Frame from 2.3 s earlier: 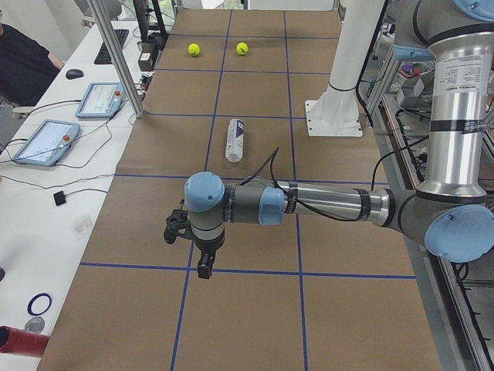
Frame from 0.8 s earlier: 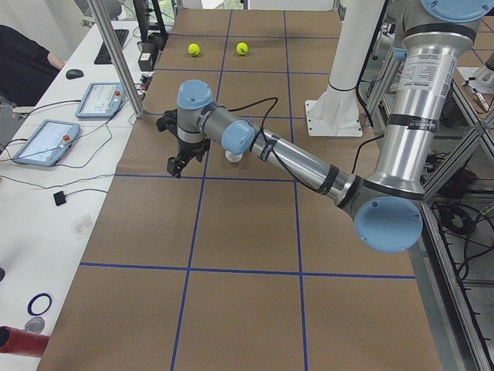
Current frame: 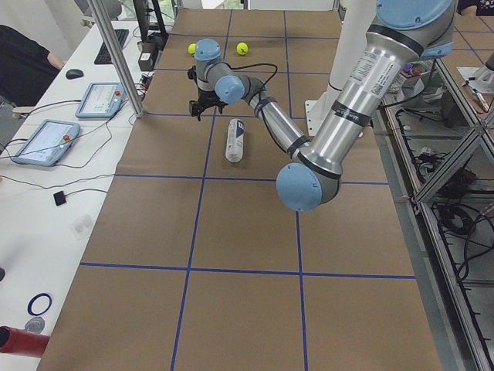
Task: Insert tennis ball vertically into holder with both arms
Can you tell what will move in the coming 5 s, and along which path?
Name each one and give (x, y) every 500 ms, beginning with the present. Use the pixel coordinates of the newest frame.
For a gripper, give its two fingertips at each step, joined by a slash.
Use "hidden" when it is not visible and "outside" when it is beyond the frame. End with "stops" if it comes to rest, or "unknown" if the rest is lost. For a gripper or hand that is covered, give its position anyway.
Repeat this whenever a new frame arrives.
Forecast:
clear tennis ball can: (235, 140) (235, 140) (235, 140) (235, 140) (235, 140) (235, 140) (235, 140) (235, 140) (234, 139) (230, 130) (229, 115)
robot's left gripper: (204, 116)/(224, 111) (218, 106)/(237, 106) (220, 111)/(238, 112) (224, 115)/(242, 117) (228, 118)/(246, 120) (227, 121)/(245, 123) (226, 123)/(243, 126) (227, 125)/(244, 127) (227, 125)/(243, 127) (224, 117)/(239, 120) (220, 92)/(235, 93)

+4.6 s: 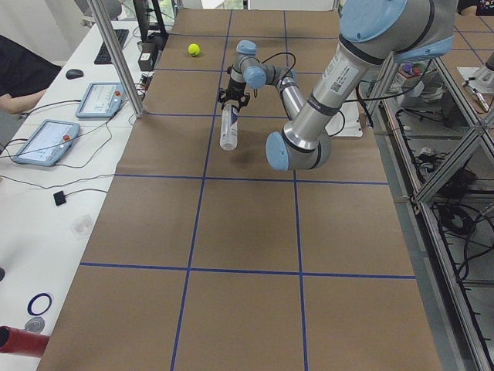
clear tennis ball can: (229, 128) (228, 110) (227, 92) (226, 94) (225, 99) (225, 103) (226, 105) stops
robot's left gripper: (223, 111)/(237, 113) (219, 84)/(233, 84) (215, 67)/(229, 62) (217, 78)/(231, 73) (215, 86)/(229, 80) (217, 90)/(230, 84) (217, 91)/(231, 85) (216, 92)/(233, 85) (216, 85)/(233, 77) (210, 83)/(228, 75) (205, 111)/(222, 102)

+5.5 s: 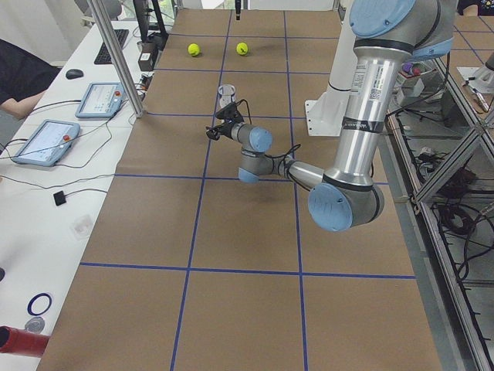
yellow tennis ball: (242, 49) (242, 49) (242, 49) (242, 49) (240, 47) (235, 42) (229, 38) (225, 33) (223, 27) stops
robot's left gripper: (208, 128)/(223, 117) (208, 132)/(223, 120) (208, 134)/(223, 123) (208, 134)/(223, 122) (208, 134)/(223, 122) (207, 133)/(222, 122) (213, 141)/(228, 129) (227, 136)/(242, 125) (227, 126)/(241, 117) (226, 119)/(240, 111) (225, 118)/(239, 111)
robot's right gripper: (239, 21)/(239, 15) (241, 35)/(239, 29) (242, 45)/(239, 39) (243, 51)/(240, 44) (242, 54)/(238, 48) (239, 51)/(236, 47) (230, 42)/(228, 38) (220, 32)/(219, 29) (219, 27)/(217, 25) stops

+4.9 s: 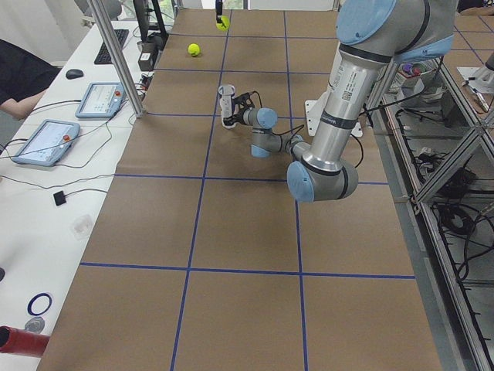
yellow tennis ball: (222, 23) (224, 28) (225, 32) (226, 36) (227, 47) (228, 58) (228, 66) (226, 74) (226, 89) (228, 107) (229, 117)
robot's right gripper: (219, 24)/(219, 22) (220, 25)/(220, 23) (221, 28)/(220, 27) (221, 37)/(222, 35) (222, 44)/(223, 43) (221, 58)/(223, 56) (220, 70)/(221, 68) (218, 77)/(220, 74) (218, 77)/(220, 74) (219, 75)/(221, 71) (211, 65)/(213, 59)

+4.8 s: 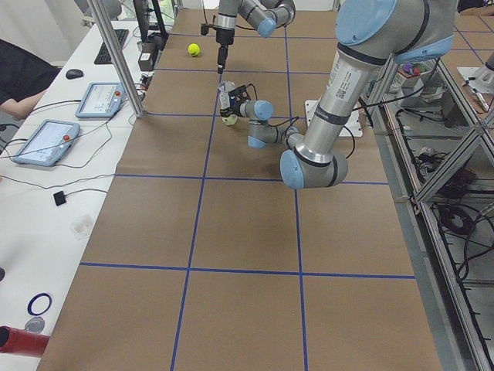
yellow tennis ball: (194, 49) (194, 49) (194, 49) (194, 49) (194, 49) (194, 49) (194, 50) (194, 50) (188, 43) (181, 36) (187, 44)
robot's right gripper: (218, 73)/(220, 68) (202, 50)/(202, 43) (193, 38)/(191, 31) (189, 37)/(187, 28) (189, 45)/(186, 36) (192, 54)/(189, 43) (196, 57)/(192, 46) (196, 57)/(193, 47) (191, 52)/(189, 45) (182, 42)/(181, 36) (182, 48)/(184, 44)

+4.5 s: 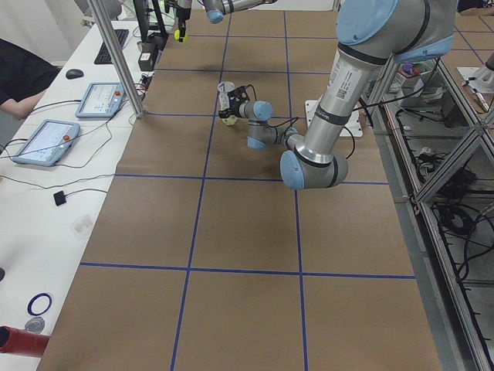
yellow tennis ball: (181, 36) (187, 44) (193, 53) (203, 59) (215, 66) (223, 74) (227, 76) (227, 89) (227, 105) stops
robot's right gripper: (181, 42)/(181, 36) (182, 48)/(184, 44) (191, 61)/(195, 57) (196, 66)/(200, 62) (211, 73)/(215, 68) (220, 81)/(224, 75) (224, 84)/(227, 78) (226, 83)/(229, 76) (227, 80)/(230, 73) stops

